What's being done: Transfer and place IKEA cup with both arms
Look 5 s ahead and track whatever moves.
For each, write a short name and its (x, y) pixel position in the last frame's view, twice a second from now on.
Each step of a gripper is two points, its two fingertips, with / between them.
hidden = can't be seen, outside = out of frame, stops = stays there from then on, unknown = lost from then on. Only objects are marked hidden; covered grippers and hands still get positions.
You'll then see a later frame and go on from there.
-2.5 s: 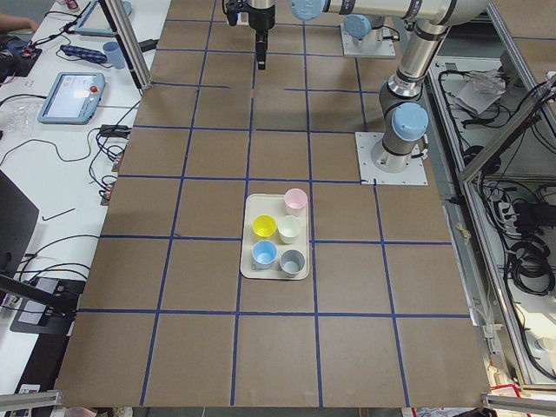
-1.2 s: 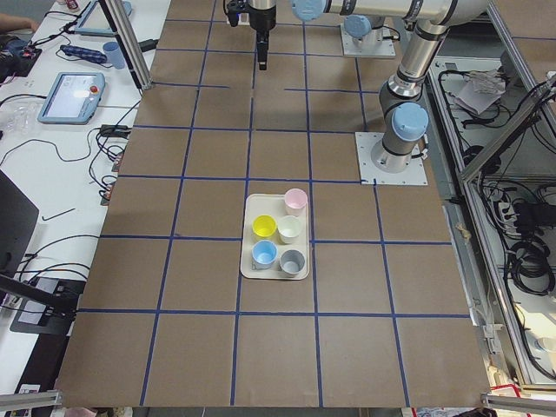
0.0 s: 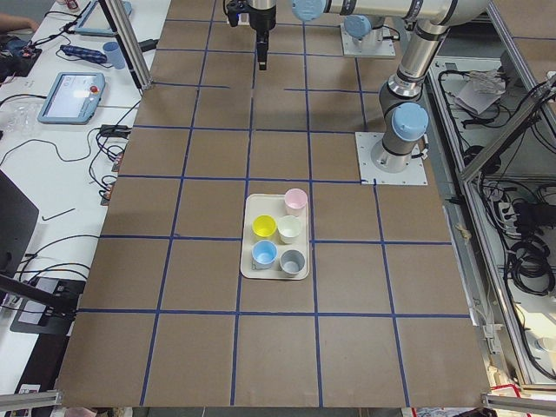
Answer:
robot's left gripper: (263, 70)/(264, 53) (262, 70)/(263, 53) (263, 69)/(263, 52) (265, 65)/(265, 43) (265, 49)/(262, 21) (267, 36)/(263, 8) (269, 26)/outside (273, 12)/outside (273, 10)/outside (271, 7)/outside (271, 4)/outside

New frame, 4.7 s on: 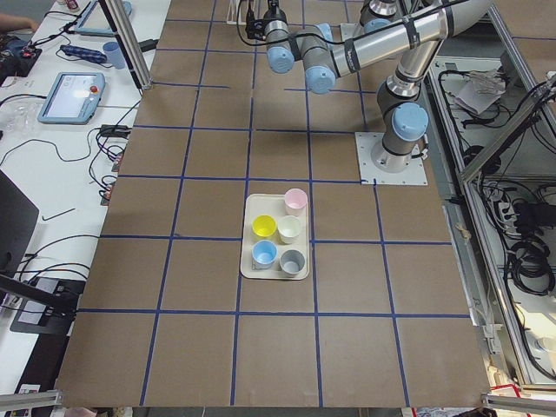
light blue cup: hidden hidden hidden hidden (277, 2) hidden hidden (267, 145) (264, 168) (262, 196) (261, 199)
robot's left gripper: (271, 7)/outside (271, 1)/outside outside outside (274, 10)/(274, 10) (268, 50)/(268, 50) (267, 103)/(268, 102) (264, 146)/(265, 146) (258, 188)/(258, 187) (256, 207)/(257, 207) (255, 210)/(258, 204)

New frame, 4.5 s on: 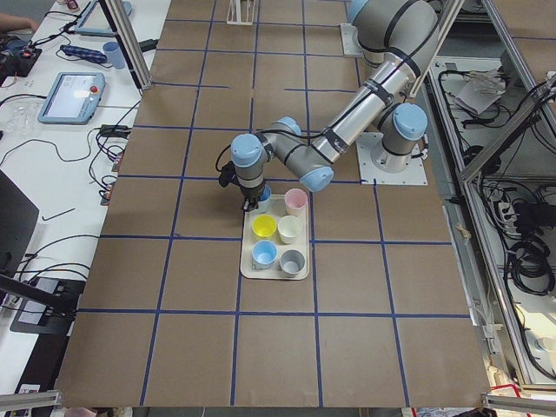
robot's left gripper: (256, 207)/(257, 207) (255, 210)/(258, 204) (254, 214)/(260, 202) (255, 212)/(261, 200) (256, 213)/(265, 194) (256, 212)/(265, 193) (260, 217)/(268, 196) (261, 215)/(269, 193) (247, 179)/(256, 156) (240, 116)/(247, 96) (256, 76)/(259, 58)

